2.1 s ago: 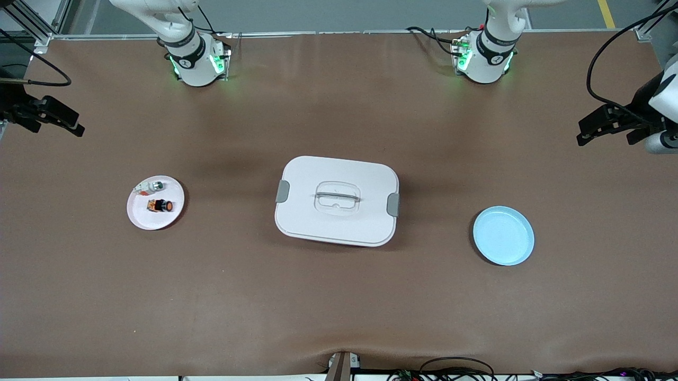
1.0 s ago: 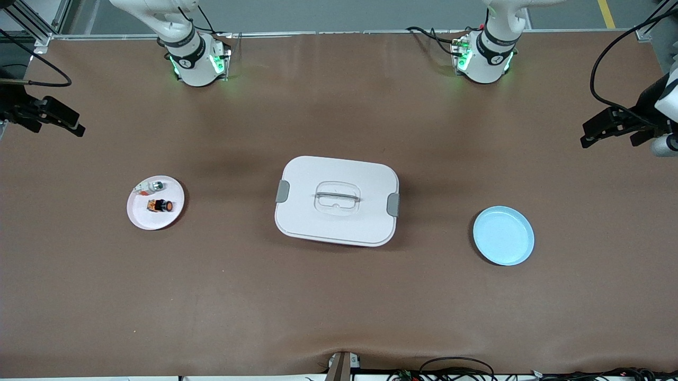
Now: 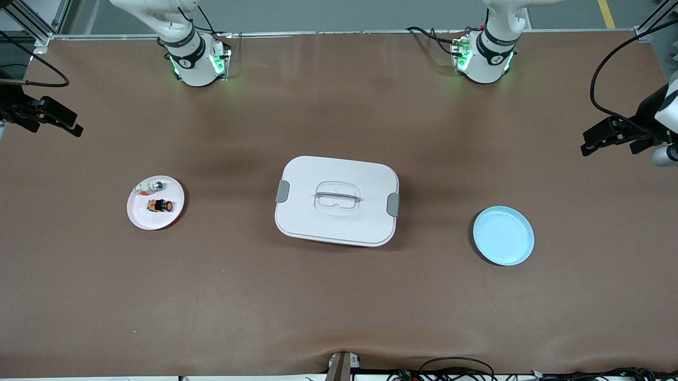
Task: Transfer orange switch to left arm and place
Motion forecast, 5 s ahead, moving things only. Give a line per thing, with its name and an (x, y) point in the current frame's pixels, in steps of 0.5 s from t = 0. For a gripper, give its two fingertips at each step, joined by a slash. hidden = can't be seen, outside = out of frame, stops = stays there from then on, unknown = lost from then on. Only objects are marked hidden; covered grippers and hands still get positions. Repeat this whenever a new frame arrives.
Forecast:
robot's left gripper: (585, 152)/(630, 150) (584, 152)/(630, 150) (584, 152)/(629, 150) (579, 158)/(624, 156) (575, 167)/(619, 166) (574, 173)/(617, 171) (570, 177)/(612, 175) (566, 178)/(608, 177) (563, 178)/(604, 177) (556, 184)/(596, 182) (551, 189)/(590, 188)
robot's right gripper: (39, 129)/(79, 133) (40, 127)/(80, 131) (53, 135)/(90, 140) (61, 160)/(95, 167) (87, 185)/(118, 189) (108, 199)/(137, 201) (127, 206)/(153, 208) (135, 206)/(161, 207) (141, 204)/(166, 204) (144, 203)/(169, 204) (149, 203)/(172, 204)

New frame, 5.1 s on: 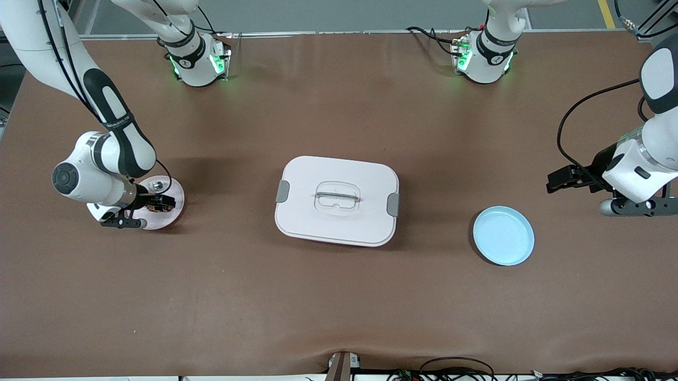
orange and black switch: (160, 205) (167, 204) (175, 202) (206, 198) (252, 190) (278, 183) (303, 179) (323, 178) stops
robot's left gripper: (549, 189)/(588, 189) (527, 188)/(564, 189) (485, 177)/(523, 182) (425, 160)/(461, 168) (371, 155)/(404, 164) (333, 156)/(361, 165) (316, 174)/(336, 179) (310, 178)/(329, 185) (313, 178)/(332, 185) stops
robot's right gripper: (149, 203)/(172, 204) (152, 203)/(170, 204) (143, 201)/(161, 206) (194, 186)/(211, 197) (260, 170)/(273, 189) (281, 174)/(287, 199) (312, 170)/(317, 195) (328, 169)/(333, 194) (325, 172)/(330, 198) (319, 178)/(322, 204) (328, 170)/(332, 197)

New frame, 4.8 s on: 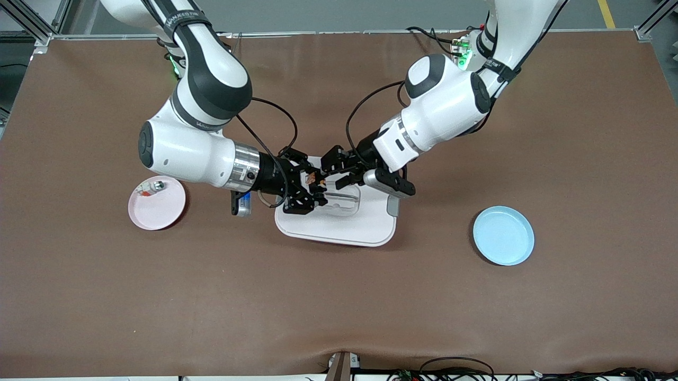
orange and black switch: (317, 181) (321, 179) (324, 178) (347, 187) (397, 206) (448, 225) (480, 235) (489, 236) (498, 236) stops
robot's left gripper: (316, 178)/(335, 185) (315, 180)/(333, 186) (317, 183)/(327, 187) (325, 189)/(335, 194) (380, 217)/(391, 222) (440, 222)/(451, 230) (489, 229)/(497, 239) (501, 235)/(505, 245) (497, 235)/(499, 245) (503, 233)/(505, 243) (505, 229)/(508, 245)
robot's right gripper: (323, 175)/(326, 201) (331, 168)/(335, 195) (333, 170)/(337, 197) (329, 168)/(335, 202) (269, 178)/(288, 203) (172, 188)/(200, 201) (103, 174)/(138, 180) (57, 163)/(94, 167) (55, 164)/(93, 167) (54, 164)/(92, 167) (35, 154)/(75, 158)

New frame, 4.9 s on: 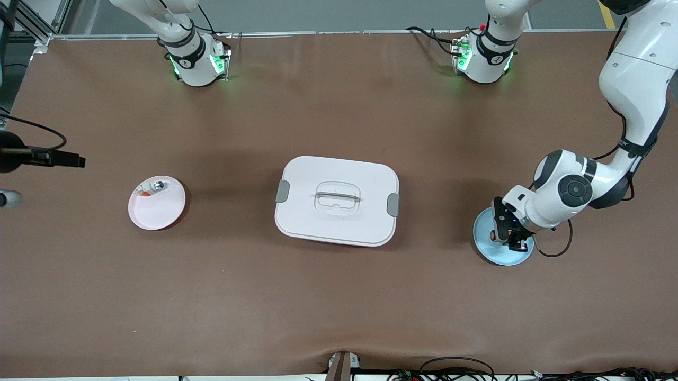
robot's left gripper: (504, 230)/(506, 244) (513, 231)/(526, 259) (532, 242)/(555, 268) (533, 253)/(563, 278) (529, 254)/(565, 267) (556, 226)/(599, 229) (588, 189)/(638, 188) (595, 146)/(643, 147) (582, 120)/(629, 119) (574, 118)/(620, 117) (574, 121)/(619, 119)
robot's right gripper: (42, 158)/(81, 161) (24, 144)/(65, 149) (18, 142)/(61, 146) (21, 132)/(64, 136) (32, 133)/(75, 134) (37, 134)/(80, 135) (40, 128)/(82, 129) stops

